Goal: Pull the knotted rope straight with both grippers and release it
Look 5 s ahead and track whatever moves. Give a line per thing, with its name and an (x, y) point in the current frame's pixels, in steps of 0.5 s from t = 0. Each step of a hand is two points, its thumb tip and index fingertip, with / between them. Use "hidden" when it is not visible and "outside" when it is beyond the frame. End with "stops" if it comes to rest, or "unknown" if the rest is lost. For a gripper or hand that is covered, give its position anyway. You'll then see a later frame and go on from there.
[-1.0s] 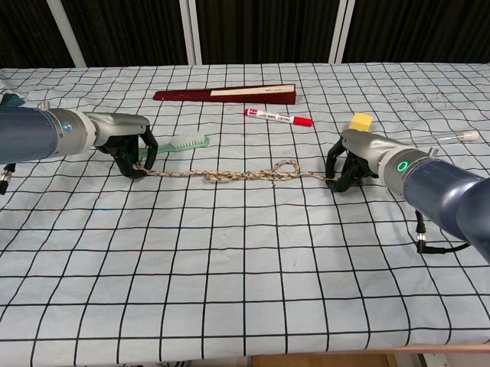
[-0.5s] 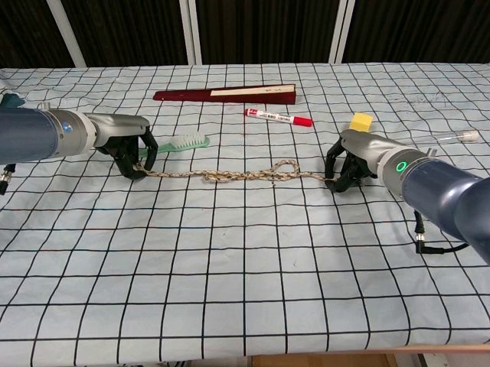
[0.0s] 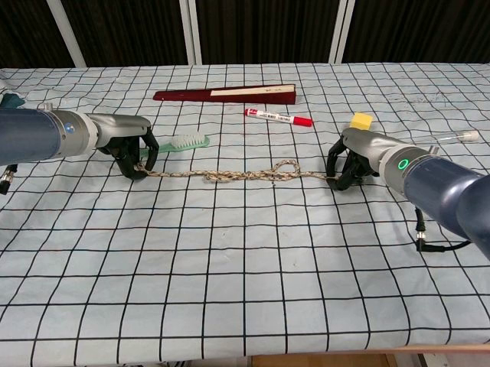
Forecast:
beige braided rope: (250, 174) (251, 170) (258, 148) (264, 133) (278, 128) (293, 124) (296, 147) (296, 148) (297, 144) (300, 166) (300, 169)
left robot hand: (143, 174)/(148, 168) (146, 168)/(151, 162) (139, 150)/(144, 144) (119, 137)/(125, 131) (101, 134)/(106, 127) (88, 133)/(94, 126) (82, 134)/(87, 127) (72, 137)/(77, 130) (69, 149)/(75, 143) (80, 169)/(86, 162) (83, 168)/(90, 161)
right robot hand: (335, 185)/(331, 177) (336, 177)/(332, 169) (351, 147)/(349, 139) (389, 130)/(387, 122) (437, 123)/(435, 115) (475, 112)/(473, 105) outside outside outside outside outside

